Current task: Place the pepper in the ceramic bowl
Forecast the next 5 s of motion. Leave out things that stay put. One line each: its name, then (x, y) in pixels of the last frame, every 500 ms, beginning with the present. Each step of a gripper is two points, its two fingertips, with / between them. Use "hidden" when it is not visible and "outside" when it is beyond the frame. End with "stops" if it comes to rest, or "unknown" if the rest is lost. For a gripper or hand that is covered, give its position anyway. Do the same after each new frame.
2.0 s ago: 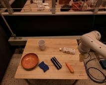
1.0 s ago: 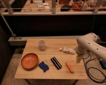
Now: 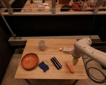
robot's right gripper: (75, 65)/(71, 53) (73, 66)/(70, 54) (73, 66)/(69, 55) (73, 66)/(69, 55) (74, 66)/(69, 56) (74, 66)/(69, 56) (74, 66)/(68, 56) (75, 66)/(68, 57) (76, 66)/(67, 57) (76, 66)/(67, 58) (76, 66)/(67, 58)

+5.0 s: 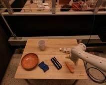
orange pepper: (70, 68) (70, 68) (70, 68) (70, 68) (70, 68) (70, 68) (70, 68) (70, 68) (70, 68) (71, 70) (69, 69)
robot's right gripper: (76, 66)/(67, 58) (76, 66)/(66, 59) (76, 67)/(66, 61) (76, 68)/(66, 62) (77, 69)/(66, 63) (76, 69)/(66, 64) (76, 70)/(66, 64) (76, 70)/(65, 64) (75, 70)/(66, 65) (73, 69)/(67, 66) (71, 67)/(70, 67)

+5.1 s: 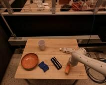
orange pepper: (68, 68) (65, 67) (61, 66) (58, 65) (54, 65) (51, 66) (48, 66) (43, 66) (39, 66) (35, 65) (34, 64)
robot's right gripper: (71, 67)/(70, 66) (69, 65)/(68, 65) (64, 63)/(63, 63) (60, 62)/(59, 62) (56, 62)/(55, 62) (53, 62)/(52, 62) (50, 62)/(49, 62) (45, 62)/(44, 62) (40, 62)/(39, 62) (37, 61)/(36, 61) (36, 60)/(31, 61)

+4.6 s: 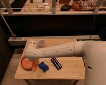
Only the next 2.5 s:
orange pepper: (34, 65) (33, 64) (32, 63) (32, 62) (31, 62) (30, 62)
robot's right gripper: (36, 61)/(35, 61) (36, 60)/(30, 61) (35, 58)/(28, 59) (33, 58)/(29, 59) (33, 58)/(29, 58) (32, 58)/(28, 58)

